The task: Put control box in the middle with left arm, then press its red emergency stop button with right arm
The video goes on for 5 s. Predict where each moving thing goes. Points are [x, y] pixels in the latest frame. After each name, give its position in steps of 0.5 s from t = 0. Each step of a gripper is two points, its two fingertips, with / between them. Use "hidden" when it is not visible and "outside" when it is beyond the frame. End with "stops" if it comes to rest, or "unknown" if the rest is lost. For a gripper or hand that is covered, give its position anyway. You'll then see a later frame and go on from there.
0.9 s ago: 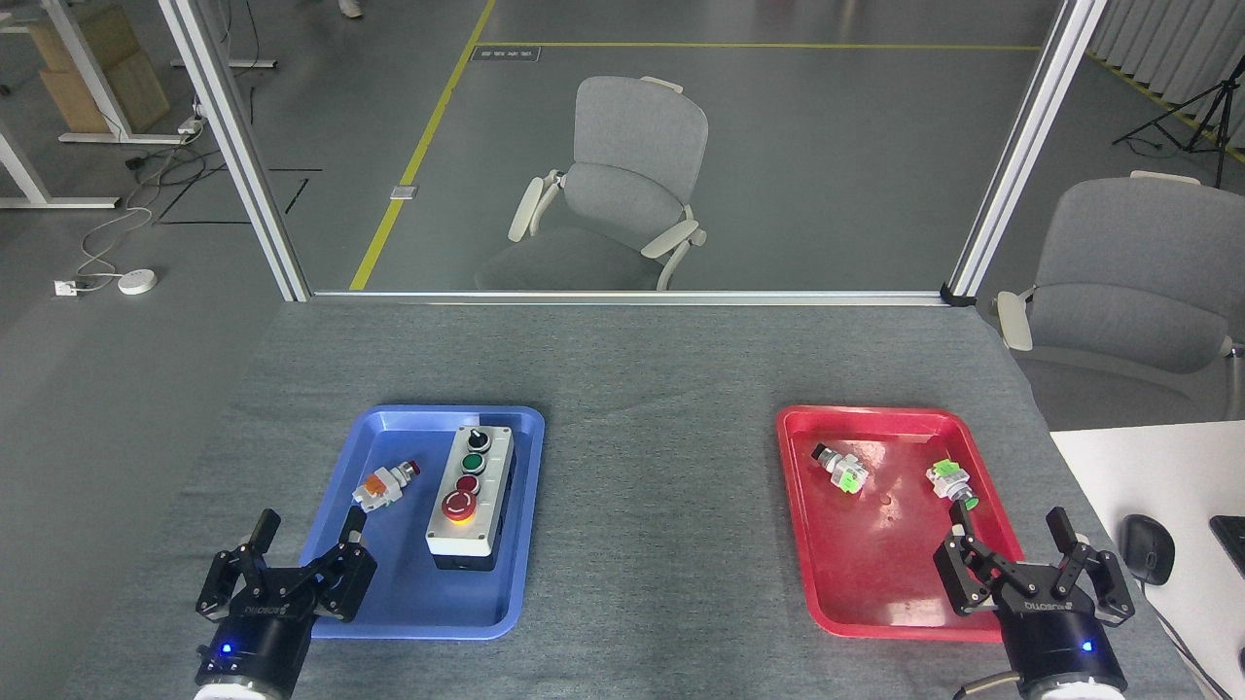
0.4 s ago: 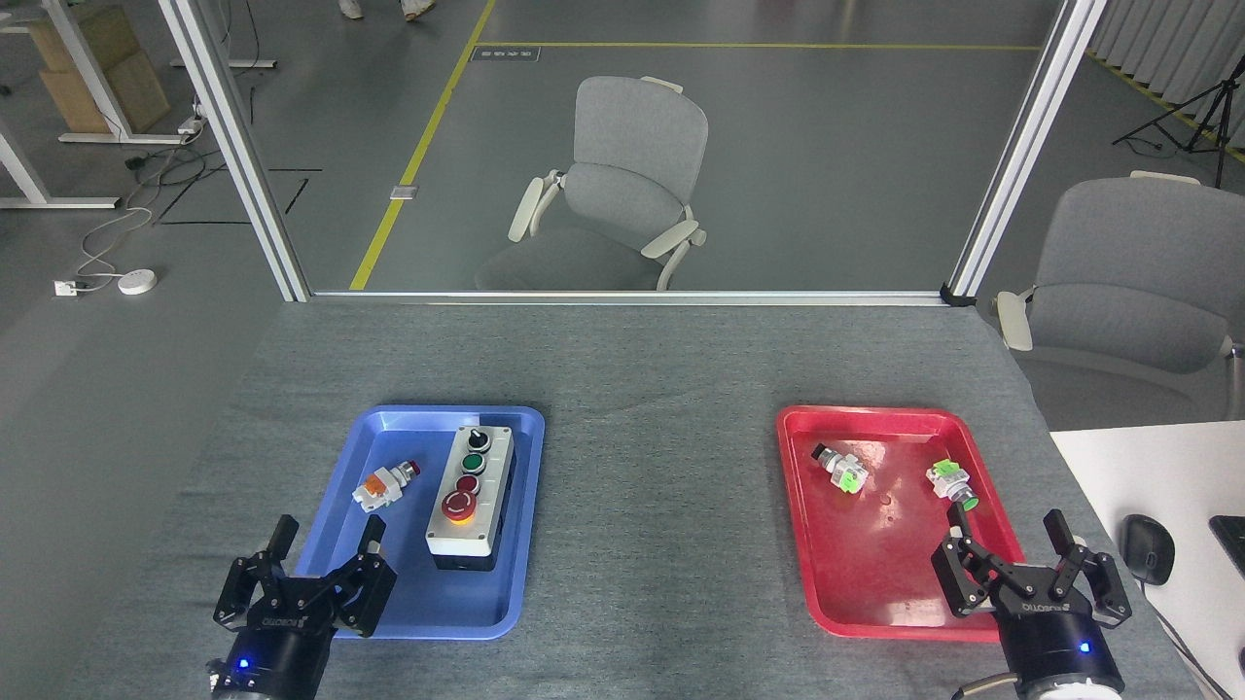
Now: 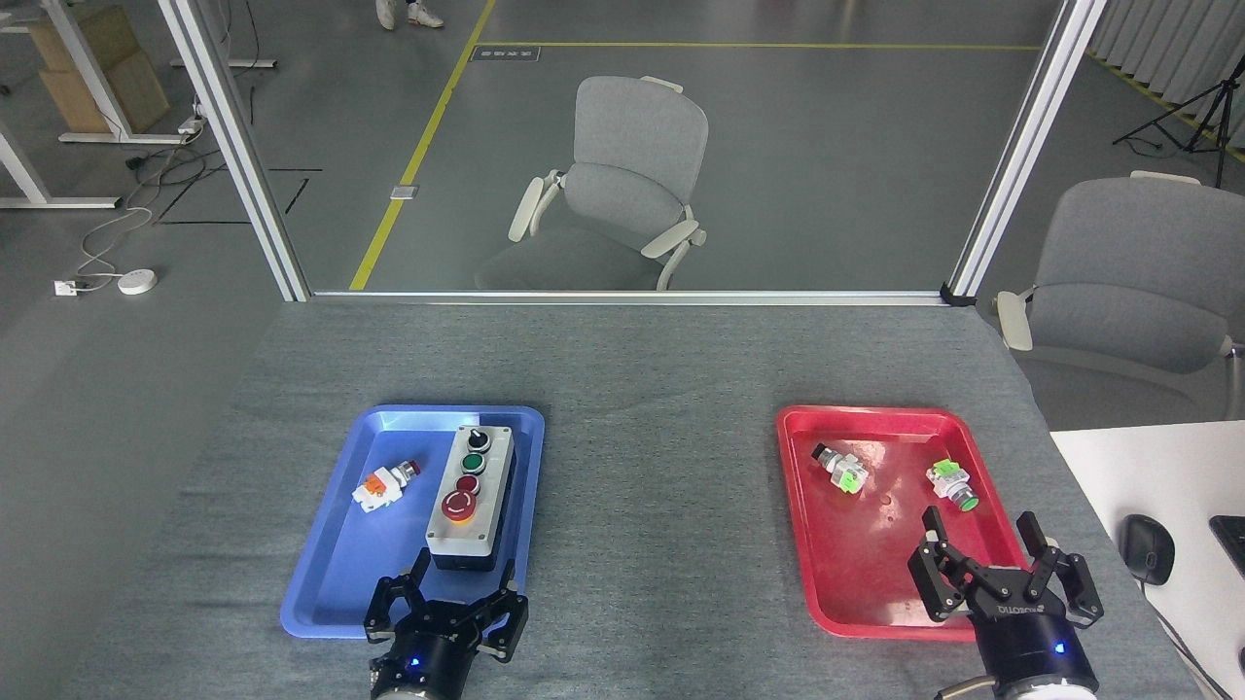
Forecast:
grey control box with buttons: [471, 494] [470, 494] [466, 492] [470, 488] [457, 436] [498, 419] [641, 459] [675, 518] [672, 525] [657, 527] [657, 527]
robot's left gripper: [423, 549]/[500, 557] [410, 540]/[485, 541] [399, 525]/[473, 523] [433, 511]/[488, 505] [462, 459]/[462, 459] [513, 438]/[513, 438] [642, 481]/[642, 481] [649, 531]/[680, 544] [602, 539]/[671, 564] [357, 571]/[432, 586] [174, 468]/[258, 458]
robot's right gripper: [1018, 510]/[931, 507] [1002, 504]/[916, 503] [999, 508]/[913, 506] [1008, 508]/[922, 504] [1007, 505]/[921, 503] [1008, 507]/[922, 504] [1008, 509]/[922, 505] [1009, 513]/[923, 508] [1008, 513]/[922, 509] [993, 509]/[908, 506] [867, 490]/[852, 491]

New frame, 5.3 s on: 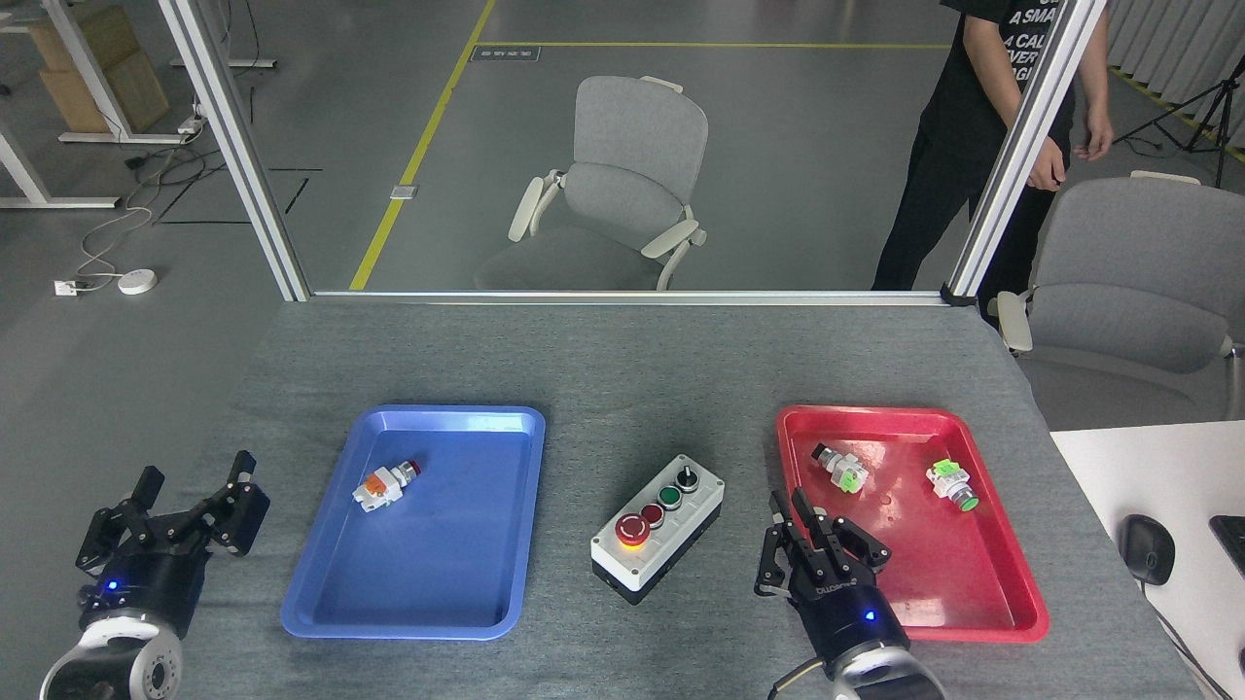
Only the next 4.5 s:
robot's left gripper: [154, 469]/[238, 454] [148, 468]/[232, 448] [151, 474]/[235, 454] [197, 497]/[275, 477] [275, 529]/[346, 505] stops
robot's right gripper: [779, 492]/[779, 492] [684, 499]/[684, 499] [653, 515]/[653, 515] [654, 526]/[654, 526] [637, 508]/[637, 508] [625, 525]/[625, 525] [663, 473]/[660, 473] [883, 473]/[803, 472] [1004, 516]/[918, 502] [1023, 502]/[934, 494]

